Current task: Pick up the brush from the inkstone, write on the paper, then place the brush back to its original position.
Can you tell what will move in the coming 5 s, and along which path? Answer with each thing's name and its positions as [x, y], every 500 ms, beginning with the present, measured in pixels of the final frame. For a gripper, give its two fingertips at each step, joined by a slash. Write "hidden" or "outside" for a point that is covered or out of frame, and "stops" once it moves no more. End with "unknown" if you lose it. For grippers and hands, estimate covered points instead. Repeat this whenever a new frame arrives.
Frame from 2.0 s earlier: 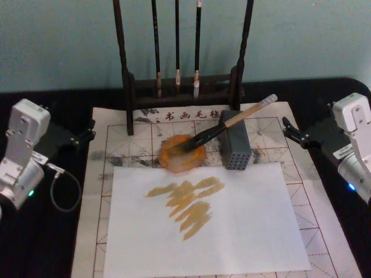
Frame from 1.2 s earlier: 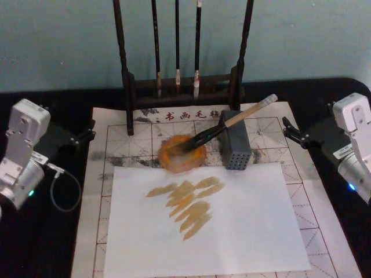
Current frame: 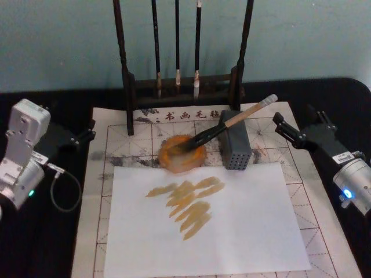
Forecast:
robot's right gripper: [278, 114]/[308, 106] [271, 111]/[297, 108] [263, 102]/[282, 106] [256, 100]/[271, 107] [256, 100]/[272, 107] [260, 96]/[271, 108] [255, 95]/[264, 109] [251, 93]/[259, 108] [251, 93]/[259, 108] [252, 93]/[260, 108] [253, 96]/[258, 105]

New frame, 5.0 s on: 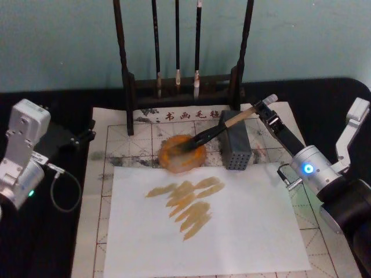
large calligraphy brush with wooden handle: [219, 127] [220, 128] [220, 128] [220, 124] [223, 119] [226, 124] [230, 129] [233, 134] [219, 134] [206, 132] [190, 139]
robot's right gripper: [253, 96]/[258, 105] [255, 100]/[257, 103] [255, 100]/[257, 103] [257, 97]/[258, 101] [261, 90]/[262, 93] [275, 84]/[276, 87] [284, 88]/[285, 90] [271, 96]/[273, 98] [254, 94]/[256, 96] [235, 91]/[237, 92] [215, 94]/[217, 95]

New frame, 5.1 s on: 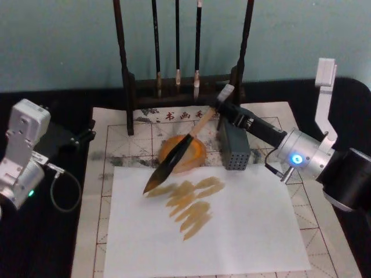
large calligraphy brush with wooden handle: [187, 141] [185, 149] [187, 151] [180, 157] [179, 158] [180, 159] [186, 155] [194, 150] [198, 144] [200, 136] [202, 129]
robot's right gripper: [211, 96]/[214, 96] [205, 104]/[208, 104] [206, 107]/[209, 106] [199, 111]/[202, 110] [195, 113]/[198, 112] [196, 114]/[199, 113] [204, 111]/[207, 110] [211, 108]/[214, 107] [217, 101]/[220, 100] [220, 96]/[223, 95] [228, 88]/[231, 88]

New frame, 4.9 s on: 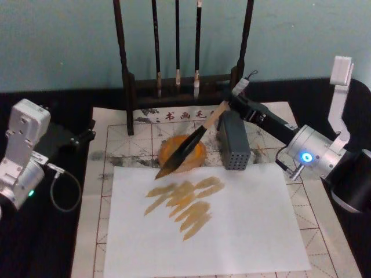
large calligraphy brush with wooden handle: [201, 131] [208, 123] [212, 119] [213, 121] [215, 123] [217, 126] [219, 128] stops
robot's right gripper: [225, 90]/[228, 90] [234, 86]/[237, 87] [239, 84]/[242, 85] [241, 86]/[245, 87] [245, 92]/[249, 94] [249, 98]/[253, 100] [253, 101]/[256, 104] [252, 101]/[255, 103] [251, 100]/[256, 103] [247, 97]/[258, 105] [245, 95]/[261, 107]

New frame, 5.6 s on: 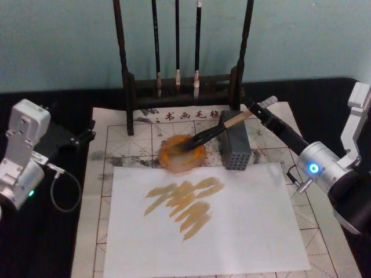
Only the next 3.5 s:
robot's right gripper: [248, 97]/[265, 109] [255, 114]/[277, 118] [263, 128]/[291, 125] [271, 122]/[301, 119] stops

